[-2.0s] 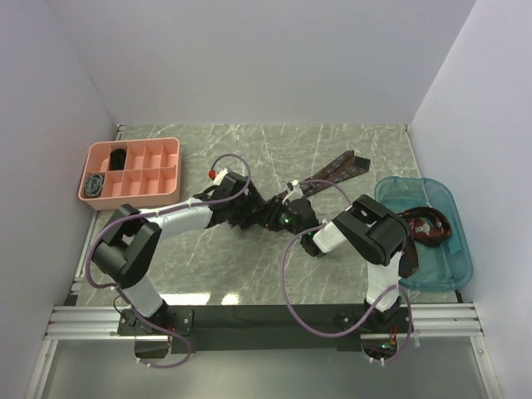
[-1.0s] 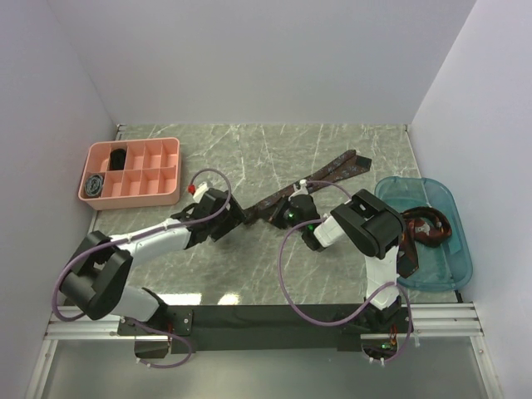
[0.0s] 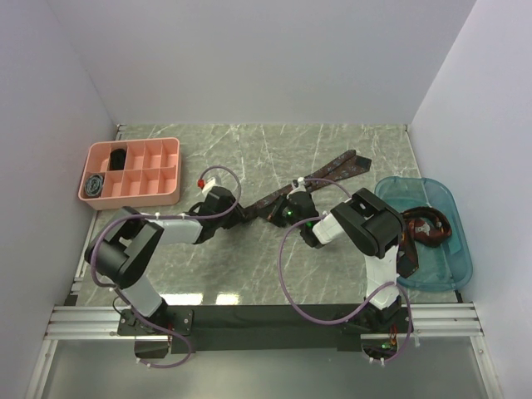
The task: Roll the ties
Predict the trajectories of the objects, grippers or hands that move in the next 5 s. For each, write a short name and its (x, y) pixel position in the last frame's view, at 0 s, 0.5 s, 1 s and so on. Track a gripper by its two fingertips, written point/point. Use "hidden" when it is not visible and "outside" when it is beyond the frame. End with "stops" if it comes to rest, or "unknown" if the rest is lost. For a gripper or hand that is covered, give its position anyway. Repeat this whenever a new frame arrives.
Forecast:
brown patterned tie: (316, 182) (314, 183) (311, 185) (307, 187) (303, 190) (300, 192) (298, 192) (301, 190) (307, 190) (309, 193) (309, 197)
robot's left gripper: (241, 217)/(247, 213) (244, 215)/(244, 215) (236, 221)/(236, 221) (231, 224)/(232, 224) (231, 226)/(232, 226) (229, 222)/(229, 222) (213, 209)/(221, 204) (193, 196)/(203, 188) (198, 220)/(211, 209) (227, 230)/(238, 220) (243, 242)/(257, 229)
robot's right gripper: (258, 212)/(258, 212) (258, 214)/(259, 214) (249, 225)/(261, 219) (236, 239)/(249, 226) (228, 229)/(238, 220) (229, 226)/(234, 221) (224, 226)/(229, 222) (226, 226)/(230, 223) (242, 228)/(246, 227) (255, 232)/(257, 234) (258, 233)/(259, 236)

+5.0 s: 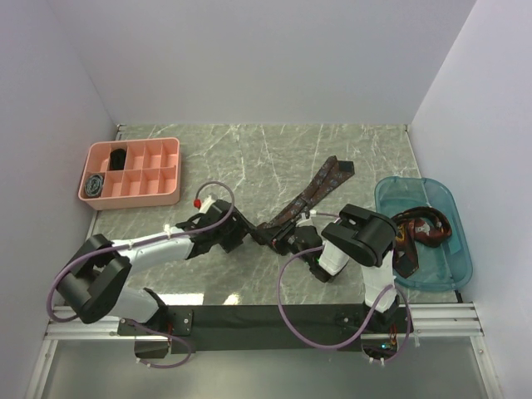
brown patterned tie: (309, 197) (309, 197) (309, 197) (309, 195) (309, 195) (304, 196) (301, 195) (319, 182) (311, 183) stops
robot's left gripper: (242, 240)/(255, 228) (250, 244)/(263, 229) (246, 241)/(265, 223) (240, 223)/(262, 218) (234, 244)/(254, 231) (219, 238)/(235, 220) (202, 233)/(217, 215) (201, 233)/(216, 215) (212, 230)/(227, 214) (230, 232)/(245, 217) (234, 231)/(250, 215)
robot's right gripper: (258, 233)/(259, 236) (258, 233)/(259, 236) (258, 233)/(259, 236) (254, 232)/(256, 235) (253, 233)/(256, 235) (236, 234)/(240, 234) (226, 229)/(230, 228) (249, 204)/(253, 204) (241, 215)/(244, 215) (249, 220)/(251, 222) (250, 221)/(252, 223)

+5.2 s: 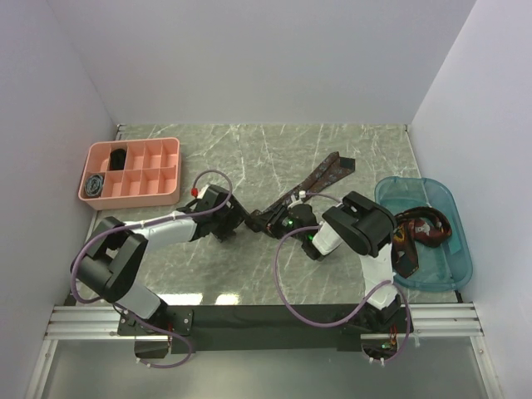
brown patterned tie: (310, 185) (310, 185) (313, 185) (298, 196) (302, 199) stops
robot's left gripper: (235, 232)/(251, 217) (234, 235)/(251, 219) (219, 218)/(239, 206) (200, 240)/(216, 224) (200, 244)/(213, 226) (202, 247)/(215, 228) (203, 250)/(216, 232) (211, 254)/(225, 237) (220, 252)/(235, 239) (223, 249)/(239, 238) (225, 246)/(240, 236)
robot's right gripper: (252, 222)/(254, 225) (253, 224)/(255, 226) (247, 224)/(250, 224) (233, 229)/(237, 227) (239, 235)/(245, 231) (235, 248)/(250, 235) (230, 249)/(247, 233) (254, 227)/(264, 223) (251, 239)/(258, 238) (250, 240)/(255, 239) (247, 235)/(251, 234)

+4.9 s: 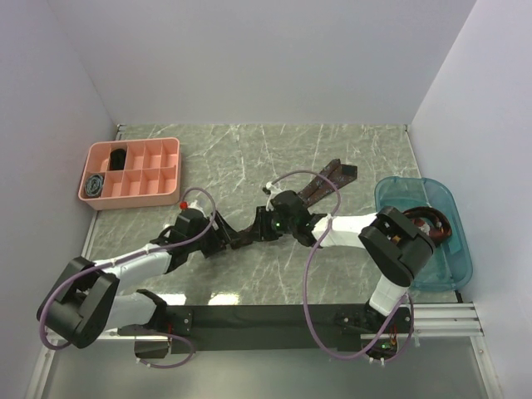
brown patterned tie: (303, 199) (302, 199) (302, 199) (300, 200) (298, 202) (296, 204) (294, 205) (295, 203) stops
robot's left gripper: (225, 246)/(240, 236) (228, 244)/(242, 236) (231, 244)/(243, 238) (233, 244)/(238, 241) (232, 244)/(235, 242) (227, 240)/(230, 238) (223, 246)/(226, 243) (223, 246)/(226, 243) (217, 249)/(228, 239) (213, 246)/(224, 236) (219, 240)/(223, 237)
robot's right gripper: (247, 236)/(251, 235) (245, 238)/(248, 237) (243, 235)/(245, 235) (242, 233)/(245, 232) (253, 221)/(256, 221) (256, 222)/(259, 222) (252, 224)/(256, 224) (232, 237)/(236, 237) (233, 237)/(233, 237) stops

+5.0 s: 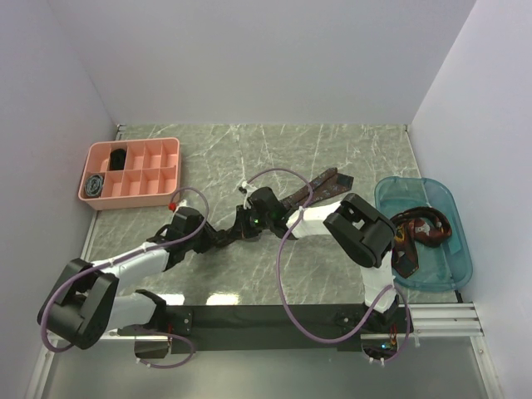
brown patterned tie: (296, 201) (296, 201) (293, 202) (291, 203) (288, 204) (288, 204) (293, 200) (308, 200) (320, 201) stops
robot's left gripper: (219, 240)/(223, 237) (218, 236)/(222, 233) (216, 240)/(220, 237) (216, 241)/(220, 238) (212, 239)/(216, 236) (211, 235)/(215, 232) (204, 225)/(213, 214) (206, 214)/(217, 200) (232, 230)/(244, 218) (242, 240)/(256, 228) (249, 241)/(263, 229)
robot's right gripper: (230, 236)/(231, 236) (236, 237)/(241, 235) (229, 250)/(239, 240) (218, 249)/(229, 238) (216, 242)/(222, 237) (216, 237)/(218, 235) (221, 234)/(223, 233) (247, 229)/(248, 229) (260, 235)/(261, 236) stops

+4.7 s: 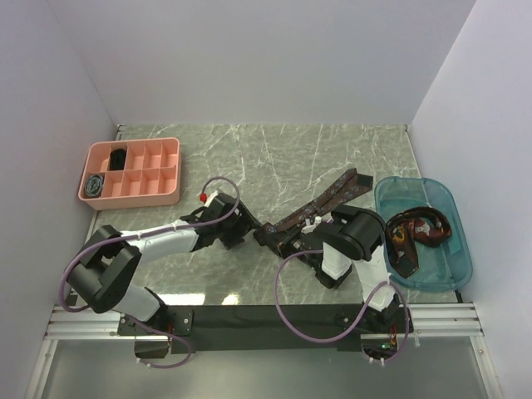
robot's left gripper: (244, 239)/(261, 225) (253, 240)/(263, 232) (257, 238)/(266, 232) (259, 238)/(268, 232) (260, 239)/(269, 233) (259, 240)/(270, 235) (259, 240)/(271, 235) (252, 245)/(267, 236) (260, 244)/(275, 237) (268, 239)/(275, 236) (264, 234)/(267, 233)
robot's right gripper: (262, 239)/(262, 240) (261, 239)/(262, 240) (262, 236)/(265, 242) (266, 236)/(273, 244) (284, 230)/(293, 234) (278, 230)/(286, 230) (279, 235)/(279, 235) (280, 238)/(280, 238) (280, 238)/(280, 238) (279, 239)/(279, 239) (300, 226)/(304, 228)

